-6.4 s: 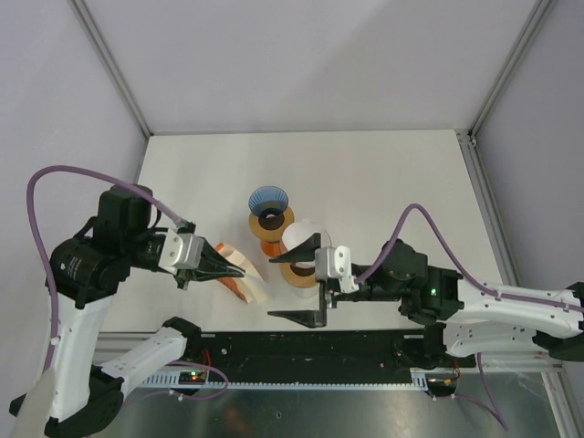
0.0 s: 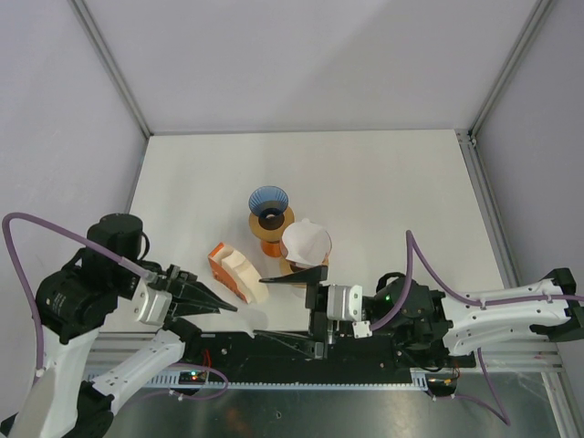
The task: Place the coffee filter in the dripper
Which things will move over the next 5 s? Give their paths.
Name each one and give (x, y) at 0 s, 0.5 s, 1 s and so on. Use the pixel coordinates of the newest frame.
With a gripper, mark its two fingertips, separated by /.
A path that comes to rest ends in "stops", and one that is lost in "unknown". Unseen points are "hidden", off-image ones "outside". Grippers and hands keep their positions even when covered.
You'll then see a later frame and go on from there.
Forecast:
white paper coffee filter: (246, 318) (245, 319) (243, 319) (242, 319) (240, 319) (238, 320) (237, 320) (235, 320) (234, 320) (233, 318) (234, 312)
right gripper: (259, 280)/(254, 331) (257, 283)/(253, 329) (256, 286)/(253, 326) (254, 289)/(252, 324) (252, 292)/(252, 321) (250, 294)/(251, 319) (248, 297)/(251, 317) (247, 300)/(250, 314) (245, 303)/(249, 312) (244, 303)/(249, 308) (245, 299)/(250, 304)

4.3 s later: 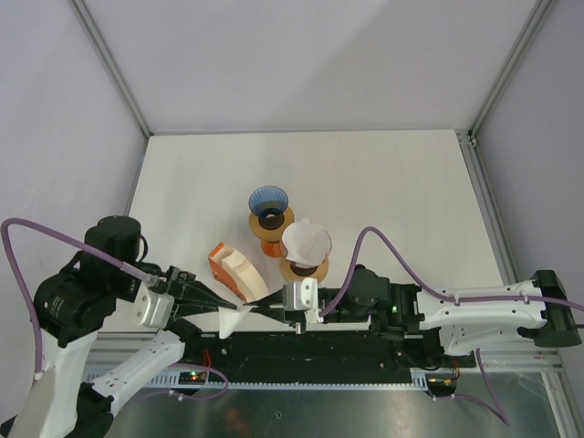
white paper coffee filter: (233, 320) (234, 315) (235, 309) (236, 304) (237, 298) (239, 292) (240, 287) (241, 281) (242, 276) (244, 270) (245, 264)
left gripper: (221, 310)/(237, 308) (223, 305)/(238, 302) (226, 300)/(238, 297) (228, 296)/(238, 292) (230, 291)/(239, 287) (233, 286)/(239, 281) (235, 281)/(240, 276) (238, 276)/(240, 271) (240, 271)/(241, 266) (242, 266)/(241, 260) (245, 261)/(241, 255)
right gripper: (244, 305)/(249, 310) (245, 300)/(249, 306) (246, 296)/(250, 301) (247, 292)/(250, 297) (248, 287)/(251, 292) (249, 283)/(251, 288) (250, 278)/(251, 284) (252, 274)/(252, 279) (253, 270)/(252, 275) (254, 265)/(252, 270) (255, 261)/(253, 266)

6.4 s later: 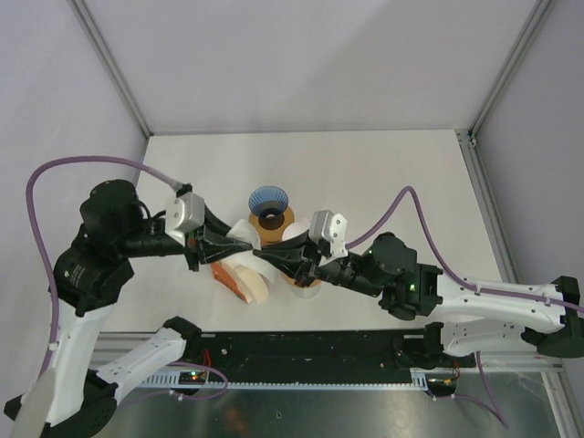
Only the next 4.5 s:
white paper coffee filter: (248, 248) (248, 250) (249, 252) (249, 253) (249, 255) (249, 257) (249, 258) stops
left gripper: (252, 247)/(243, 240) (252, 249)/(243, 242) (252, 251)/(243, 243) (252, 252)/(243, 245) (251, 254)/(243, 247) (251, 256)/(243, 248) (251, 257)/(243, 250) stops

